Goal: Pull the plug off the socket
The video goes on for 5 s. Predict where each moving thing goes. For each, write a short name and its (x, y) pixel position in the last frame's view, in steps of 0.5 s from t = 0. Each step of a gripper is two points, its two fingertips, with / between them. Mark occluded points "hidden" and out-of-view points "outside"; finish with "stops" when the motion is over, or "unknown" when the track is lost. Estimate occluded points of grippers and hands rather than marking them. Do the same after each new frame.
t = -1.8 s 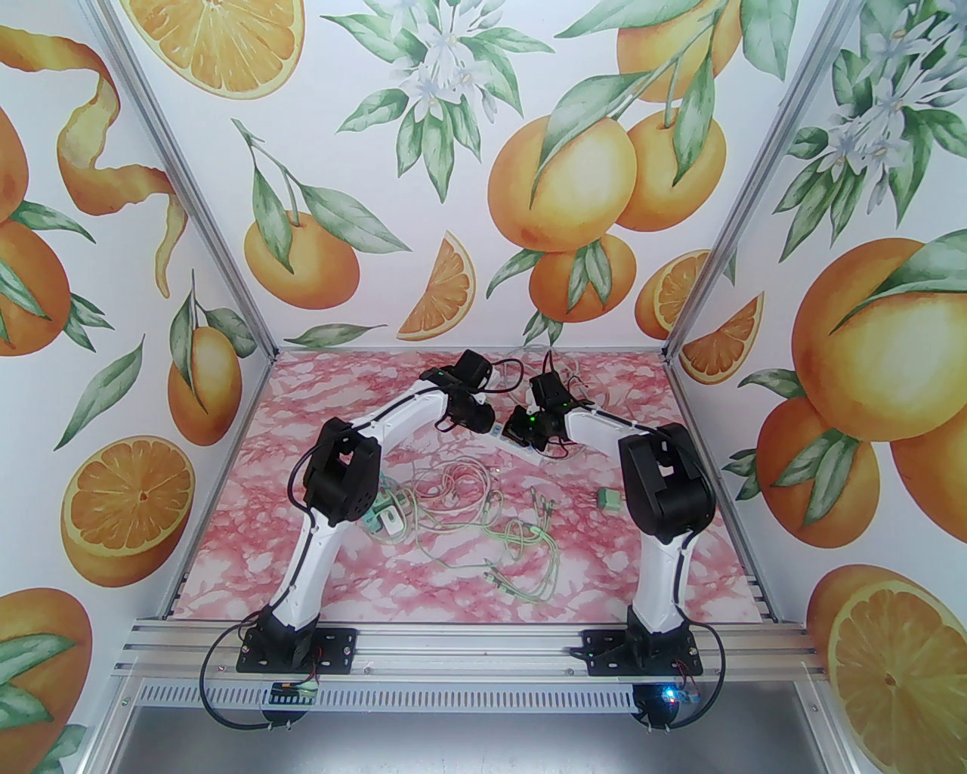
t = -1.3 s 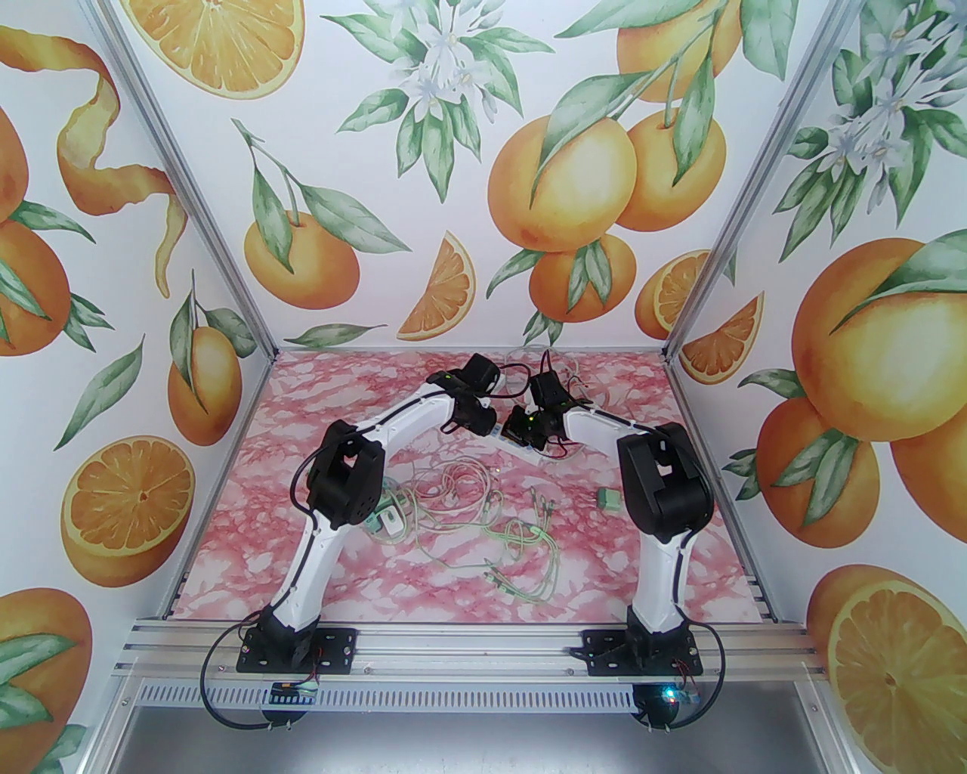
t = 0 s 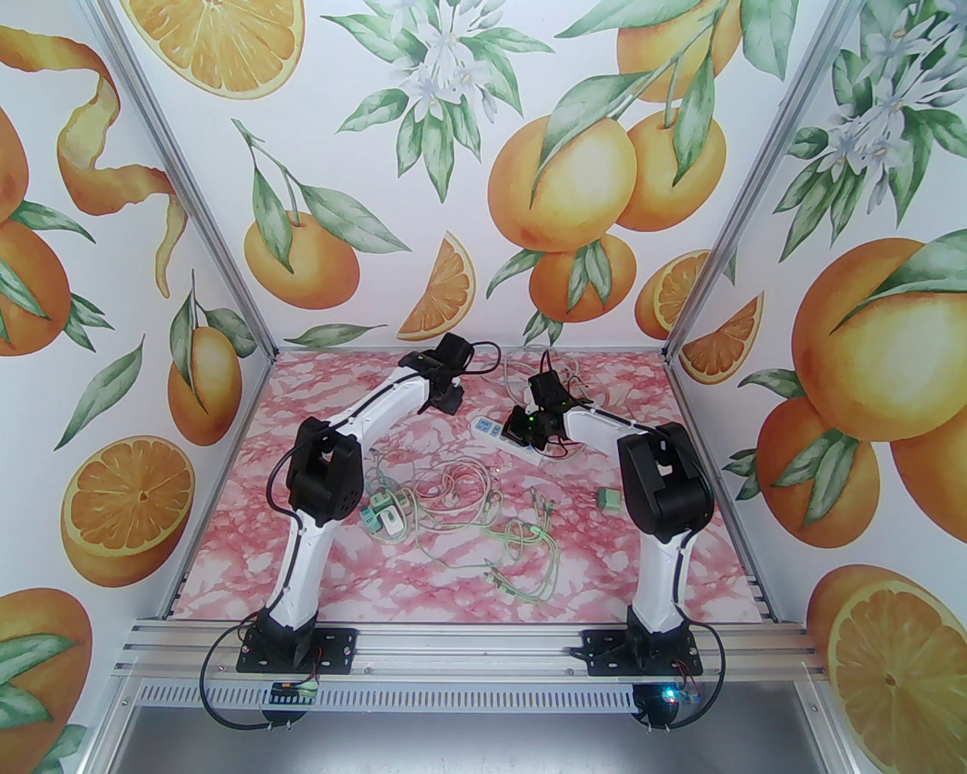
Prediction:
white power strip: (512, 438) (512, 438) (512, 438) (512, 438) (512, 438) (512, 438) (512, 438) (512, 438) (512, 438) (517, 432) (528, 420)
round pink socket: (388, 520) (388, 520) (388, 520) (388, 520) (388, 520) (388, 520) (388, 520) (388, 520) (390, 519) (406, 498) (438, 467)
whitish green plug: (391, 520) (391, 520) (391, 520) (391, 520) (391, 520) (391, 520) (391, 520) (391, 520) (393, 519) (410, 496) (445, 460)
teal plug: (370, 520) (370, 520) (370, 520) (370, 520) (370, 520) (370, 520) (370, 520) (370, 520) (373, 518) (390, 498) (425, 467)
small green plug: (381, 500) (381, 500) (381, 500) (381, 500) (381, 500) (381, 500) (381, 500) (381, 500) (384, 499) (400, 480) (430, 450)
left gripper: (444, 413)/(456, 405) (408, 417)/(422, 413) (414, 425)/(432, 423) (409, 420)/(419, 411) (404, 415)/(406, 399) (391, 438)/(389, 421) (373, 480)/(370, 464) (355, 522)/(351, 508) (354, 511)/(348, 496) (348, 495)/(342, 480) (353, 484)/(348, 469)
right gripper: (505, 438)/(515, 426) (505, 438)/(515, 426) (503, 437)/(514, 423) (509, 425)/(518, 410) (516, 413)/(523, 397) (495, 431)/(498, 414) (457, 469)/(455, 451) (419, 506)/(411, 488) (401, 545)/(390, 526) (412, 529)/(402, 511) (451, 492)/(443, 474)

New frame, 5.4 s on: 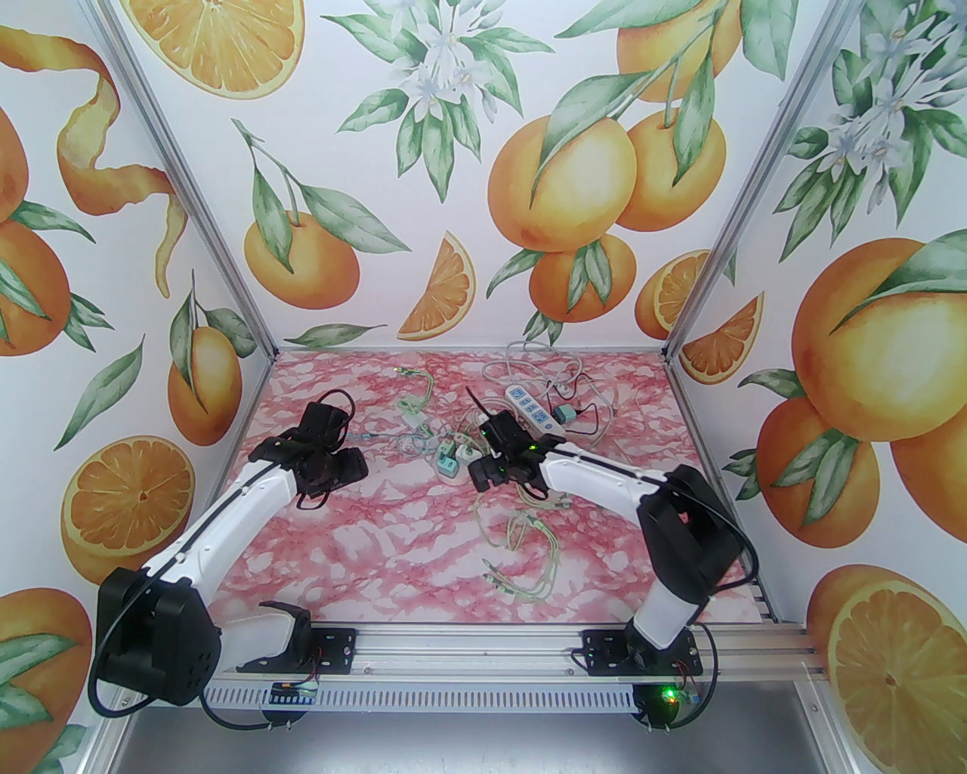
light green cable bundle: (524, 549) (532, 544) (538, 526) stops
left gripper: (364, 476)/(360, 460) (387, 461)/(384, 446) (422, 453)/(420, 437) (446, 452)/(446, 435) (414, 435)/(413, 420) (416, 445)/(415, 428) (431, 450)/(431, 434) (468, 466)/(471, 449) (479, 467)/(484, 452) stops
right gripper: (479, 488)/(473, 470) (521, 478)/(517, 458) (532, 469)/(530, 449) (502, 472)/(500, 452) (446, 494)/(440, 475) (464, 476)/(456, 458) (489, 469)/(482, 450) (498, 466)/(495, 448) stops

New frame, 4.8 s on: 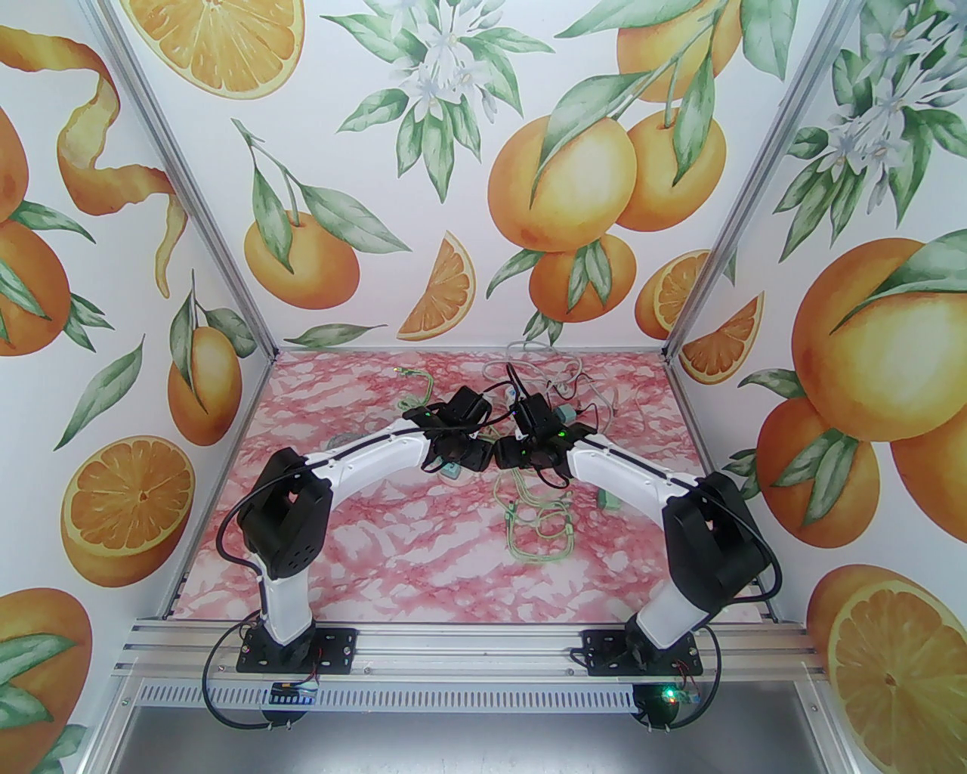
left gripper: (481, 469)/(486, 453) (469, 451)/(473, 434) (435, 428)/(435, 410) (428, 429)/(427, 412) (420, 430)/(419, 414) (418, 433)/(417, 415) (417, 436)/(416, 419) (417, 445)/(413, 430) (429, 467)/(431, 447) (439, 472)/(440, 451) (442, 472)/(444, 451)
right gripper: (499, 466)/(497, 447) (486, 471)/(484, 451) (458, 485)/(458, 466) (457, 476)/(459, 458) (457, 468)/(460, 450) (453, 461)/(459, 446) (452, 460)/(458, 444) (459, 466)/(466, 450) stops

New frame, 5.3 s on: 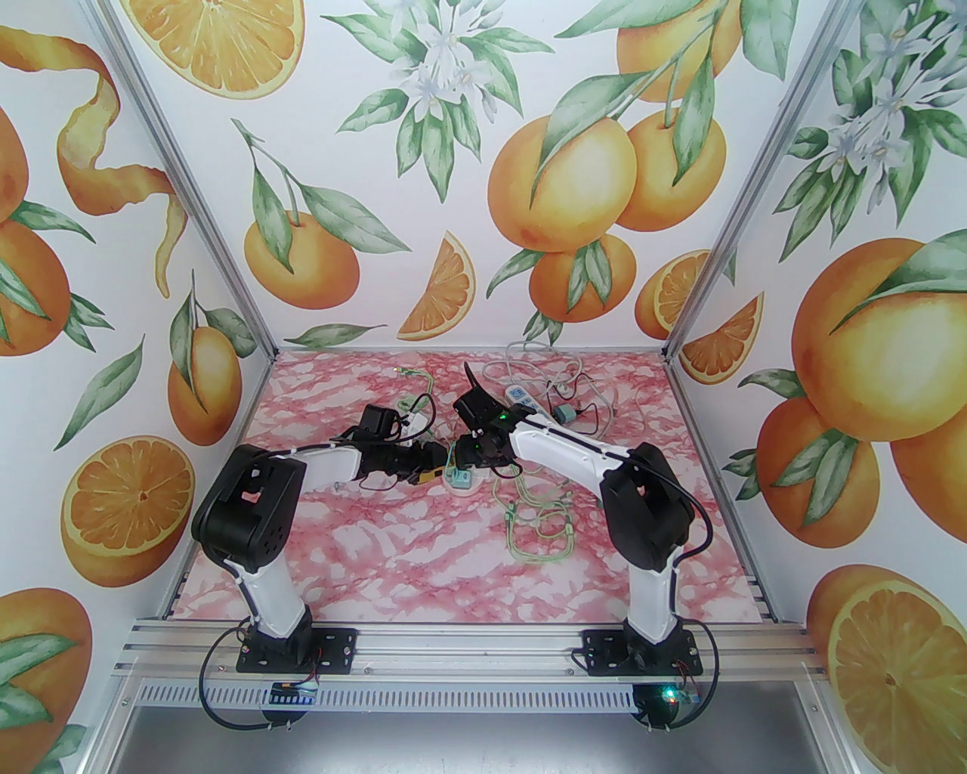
whitish green plug: hidden hidden hidden hidden (485, 464) (496, 457) (506, 450) (515, 450) (508, 441) (490, 418) (474, 404)
left gripper: (444, 472)/(446, 452) (443, 470)/(444, 450) (444, 470)/(446, 450) (447, 469)/(450, 450) (450, 467)/(455, 449) (450, 466)/(454, 448) (449, 466)/(454, 448) (441, 466)/(446, 447) (423, 463)/(429, 445) (408, 457)/(413, 440) (402, 455)/(403, 437)
right gripper: (461, 467)/(468, 452) (461, 466)/(468, 450) (464, 464)/(471, 450) (468, 463)/(477, 451) (473, 461)/(482, 452) (485, 453)/(495, 444) (497, 445)/(507, 436) (506, 444)/(516, 434) (500, 434)/(509, 424) (478, 413)/(488, 404) (459, 402)/(470, 393)

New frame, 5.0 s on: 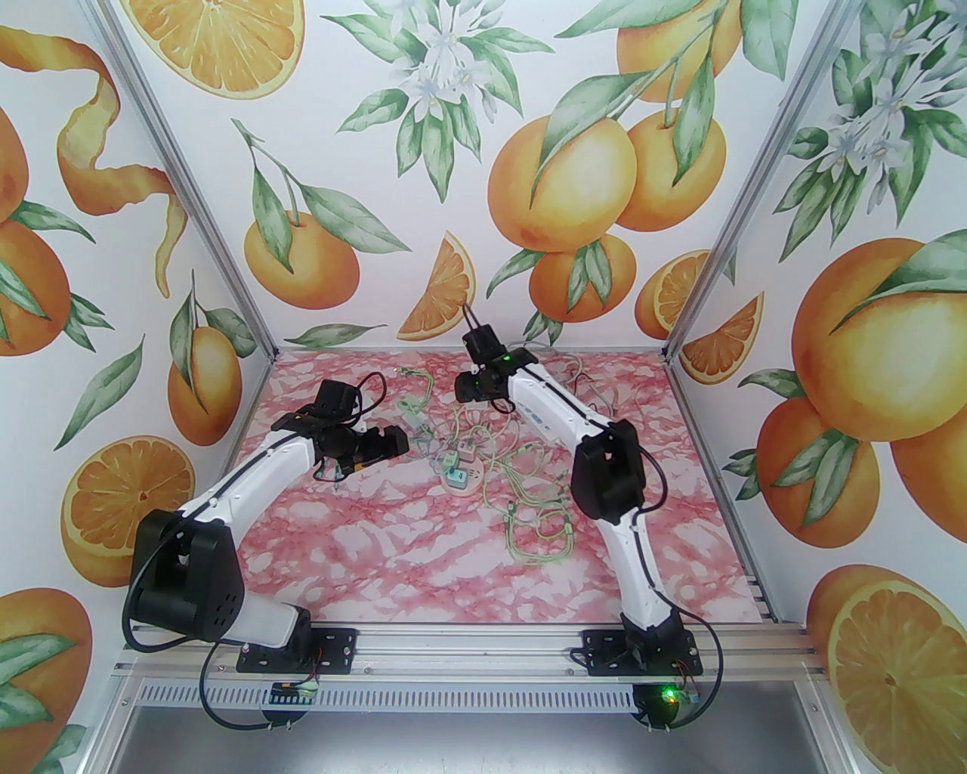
left gripper: (402, 455)/(403, 437) (397, 455)/(397, 437) (421, 474)/(422, 456) (442, 490)/(444, 472) (453, 491)/(458, 475) (459, 492)/(467, 479) (452, 496)/(460, 483) (444, 500)/(453, 488) stops
right gripper: (459, 402)/(470, 393) (447, 410)/(453, 395) (456, 420)/(458, 402) (467, 429)/(467, 410) (489, 437)/(491, 418) (502, 445)/(507, 425) (491, 454)/(493, 434) (479, 463)/(479, 443) (470, 473)/(468, 454) (469, 488)/(465, 468) (465, 494)/(461, 473)

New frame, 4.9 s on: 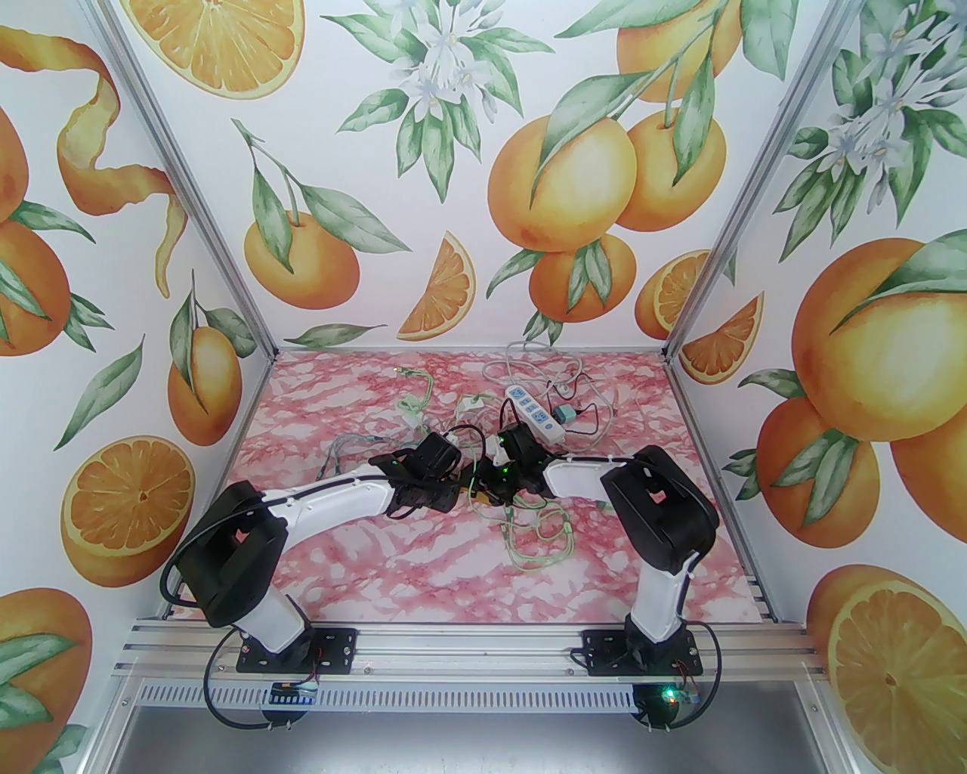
left gripper: (441, 503)/(450, 491) (441, 503)/(450, 491) (443, 503)/(453, 491) (444, 501)/(454, 491) (443, 498)/(452, 487) (444, 499)/(453, 488) (442, 495)/(451, 484) (428, 485)/(436, 473) (385, 483)/(394, 471) (369, 498)/(380, 488) (363, 506)/(378, 500)

